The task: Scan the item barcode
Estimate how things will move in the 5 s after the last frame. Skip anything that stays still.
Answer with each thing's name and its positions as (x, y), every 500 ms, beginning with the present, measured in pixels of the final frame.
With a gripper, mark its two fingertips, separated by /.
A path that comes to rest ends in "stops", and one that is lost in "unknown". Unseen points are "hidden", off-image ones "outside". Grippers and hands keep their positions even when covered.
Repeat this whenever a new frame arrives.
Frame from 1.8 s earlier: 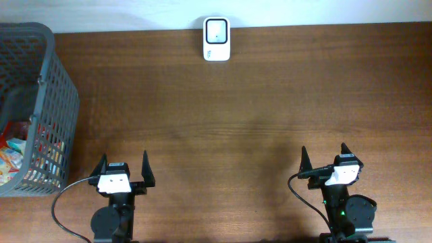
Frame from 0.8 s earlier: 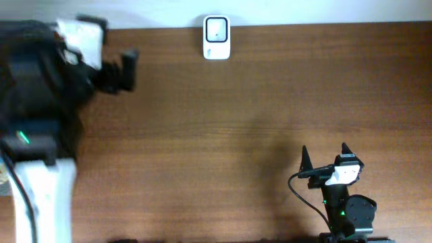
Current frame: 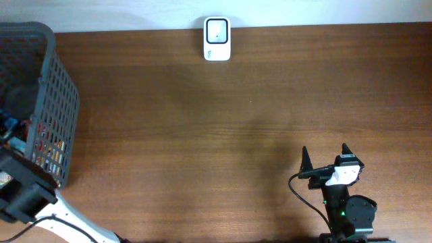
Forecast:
teal tissue pack: (18, 145) (73, 88) (128, 30) (205, 82) (254, 129) stops
orange tissue pack: hidden hidden hidden hidden (231, 114) (225, 113) (217, 111) stops
red snack bag: (20, 135) (20, 135) (20, 135) (20, 135) (20, 135) (20, 135) (20, 135) (48, 118) (116, 74) (184, 30) (260, 89)
yellow snack bag with blue edges: (11, 166) (11, 166) (11, 166) (11, 166) (11, 166) (11, 166) (11, 166) (13, 165) (17, 164) (22, 163) (22, 163)
left gripper: (5, 132)/(20, 127) (61, 77)/(73, 82) (117, 23)/(126, 37) (169, 28)/(173, 49) (215, 67)/(211, 84) (219, 78)/(214, 90) (116, 66)/(120, 84) (33, 97)/(41, 111) (107, 61)/(111, 81) (181, 24)/(181, 51) (180, 20)/(180, 47)

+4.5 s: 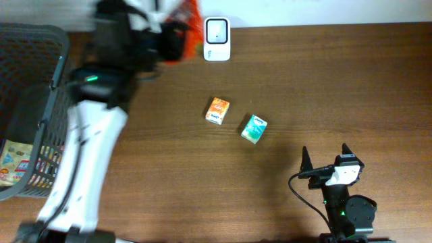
red snack bag: (184, 30) (260, 89) (286, 109) stops
yellow snack bag with blue edges: (22, 163) (22, 163) (24, 161) (25, 161) (19, 130) (42, 48) (123, 76) (172, 112) (171, 115) stops
left gripper: (181, 24)/(181, 51) (180, 20)/(180, 47) (77, 89)/(88, 95) (16, 137)/(31, 132) (16, 142)/(30, 138) (39, 14)/(41, 26) (119, 62)/(112, 69) (154, 78)/(146, 89) (90, 42)/(93, 65) (85, 42)/(89, 67) (92, 34)/(97, 65)

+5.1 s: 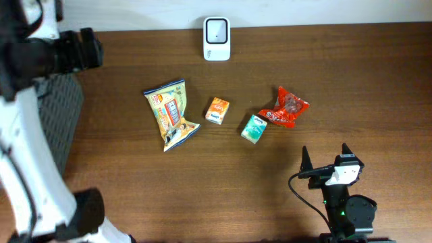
red snack bag: (286, 109) (286, 109) (286, 109) (286, 109) (283, 110) (281, 111) (278, 112) (277, 111) (277, 111) (269, 104) (262, 102)
right gripper: (304, 146)/(344, 143) (273, 171)/(308, 141) (248, 113)/(257, 98) (276, 111)/(277, 95) (277, 112)/(277, 97) (277, 112)/(276, 100) (278, 112)/(275, 103) (281, 111)/(278, 102) (283, 109)/(281, 101) (274, 107)/(273, 100) (266, 106)/(266, 100)

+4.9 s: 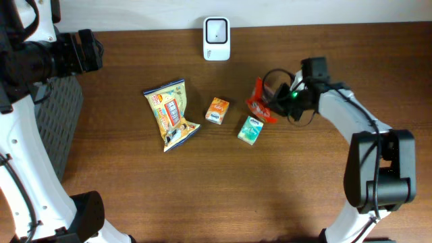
teal tissue pack: (250, 130) (250, 131) (250, 133) (250, 134) (250, 134) (250, 134) (250, 134) (250, 134) (250, 134) (250, 134) (242, 130)
red snack bag: (262, 101) (261, 104) (261, 106) (255, 103) (227, 80) (223, 38) (238, 25) (384, 84) (431, 126) (431, 132) (431, 132)
right gripper: (266, 106)/(266, 100) (264, 106)/(264, 100) (262, 106)/(262, 99) (256, 102)/(256, 95) (235, 81)/(234, 74) (227, 45)/(230, 39) (238, 29)/(242, 23) outside outside outside (245, 133)/(246, 124)

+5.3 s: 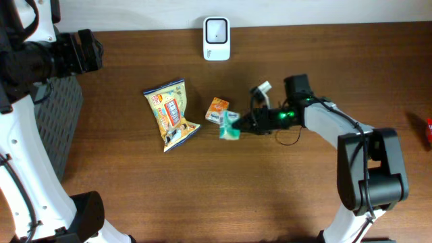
teal tissue pack: (229, 126) (221, 89) (230, 34) (226, 35) (222, 18) hidden (421, 112) stops
orange tissue pack: (217, 111) (217, 111) (217, 111) (217, 111) (217, 111) (217, 111) (217, 111) (217, 110) (216, 110) (214, 93) hidden
right gripper: (233, 128)/(235, 122) (223, 96)/(223, 83) (225, 35)/(235, 32) (221, 36)/(232, 33) (217, 20)/(227, 17) (297, 38)/(307, 37) (423, 101)/(431, 101) (343, 104)/(349, 100) (264, 107)/(268, 99) (217, 95)/(219, 87) (225, 58)/(231, 52)

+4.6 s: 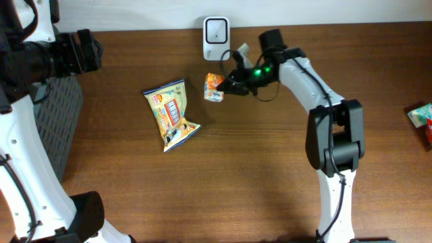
orange tissue pack: (214, 87) hidden hidden (407, 92) (403, 88) stops
yellow snack bag with blue edges: (171, 115) (171, 115) (171, 115) (171, 115) (171, 115) (186, 113) (233, 107) (243, 108) (222, 116) (211, 109) (201, 110)
right gripper: (217, 90)/(219, 83) (226, 53)/(232, 48) (236, 16)/(246, 12) (398, 90)/(397, 87) (312, 100)/(301, 81) (185, 116)/(189, 101) (218, 114)/(223, 99) (223, 116)/(230, 101) (204, 121)/(212, 108) (195, 117)/(199, 106) (211, 102)/(205, 97)

